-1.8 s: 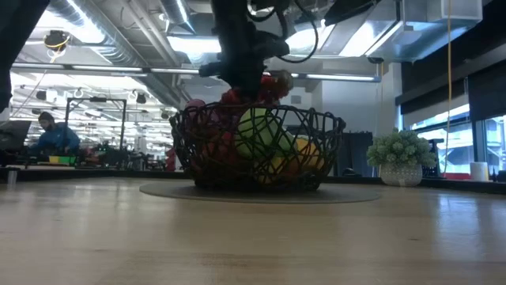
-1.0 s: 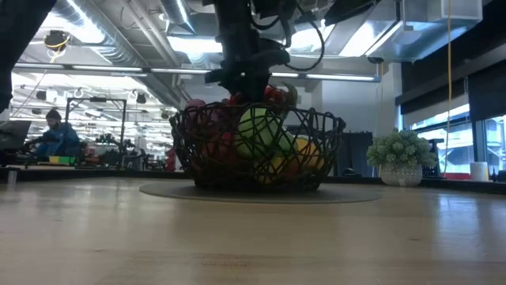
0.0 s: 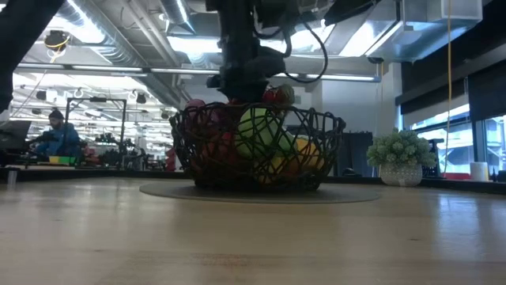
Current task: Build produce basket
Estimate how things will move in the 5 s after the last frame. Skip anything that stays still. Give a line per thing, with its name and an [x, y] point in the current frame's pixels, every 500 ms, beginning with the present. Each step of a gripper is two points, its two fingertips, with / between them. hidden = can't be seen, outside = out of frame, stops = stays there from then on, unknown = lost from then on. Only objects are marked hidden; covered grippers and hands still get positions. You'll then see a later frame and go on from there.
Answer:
red grape bunch: [257, 108] [258, 110] [260, 116] stops
robot's left gripper: [245, 122]/[251, 122] [247, 124]/[252, 123] [247, 120]/[254, 117] [243, 107]/[249, 102] [239, 91]/[246, 86] [234, 34]/[238, 25] outside outside outside outside outside
robot's right gripper: [325, 15]/[326, 20] [325, 15]/[326, 20] [325, 15]/[325, 20] [325, 15]/[325, 20] [325, 10]/[326, 15] outside outside outside outside outside outside

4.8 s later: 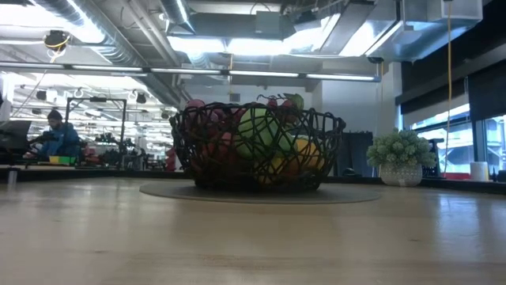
robot's left gripper: outside outside outside outside [107, 7]/[107, 6] [112, 34]/[112, 34] stops
robot's right gripper: outside outside outside outside [410, 18]/[410, 18] [406, 35]/[406, 35] [405, 40]/[405, 40] stops

